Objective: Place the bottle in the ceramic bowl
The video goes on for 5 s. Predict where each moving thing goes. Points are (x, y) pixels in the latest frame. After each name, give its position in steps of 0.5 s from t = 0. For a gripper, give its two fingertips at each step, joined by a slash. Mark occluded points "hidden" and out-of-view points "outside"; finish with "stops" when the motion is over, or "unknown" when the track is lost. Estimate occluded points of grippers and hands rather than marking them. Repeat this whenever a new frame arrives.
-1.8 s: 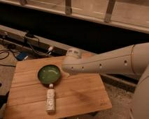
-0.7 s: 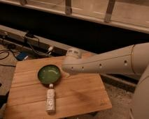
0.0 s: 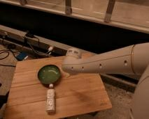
robot's right gripper: (68, 76)/(84, 70) (68, 76)/(84, 70) (65, 75)/(81, 72) (65, 77)/(81, 71) (64, 77)/(80, 71) (53, 74)/(66, 64) (47, 77)/(60, 66) (56, 84)/(69, 73) (56, 85)/(70, 74) (51, 92)/(64, 80) (49, 95)/(63, 84)

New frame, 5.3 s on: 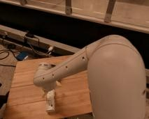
white labeled plastic bottle: (51, 99) (51, 99) (51, 99) (51, 99) (52, 99) (54, 99) (55, 98) (55, 90) (53, 78) (51, 72) (50, 67)
robot's right gripper: (45, 96)/(60, 86) (43, 96)/(59, 86) (43, 97)/(58, 87) (46, 98)/(60, 89) (49, 98)/(58, 92) (53, 95)/(54, 94) (54, 94)/(55, 94) (56, 87)/(57, 87) (52, 75)/(52, 74) (44, 68)/(44, 67) (44, 65)/(45, 64)

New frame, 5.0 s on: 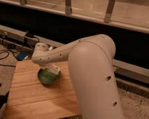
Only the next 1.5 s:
white labeled plastic bottle: (50, 67) (54, 66) stops
robot's right gripper: (44, 65)/(45, 64) (48, 64)/(49, 63) (47, 66)/(50, 60) (45, 70)/(51, 57)

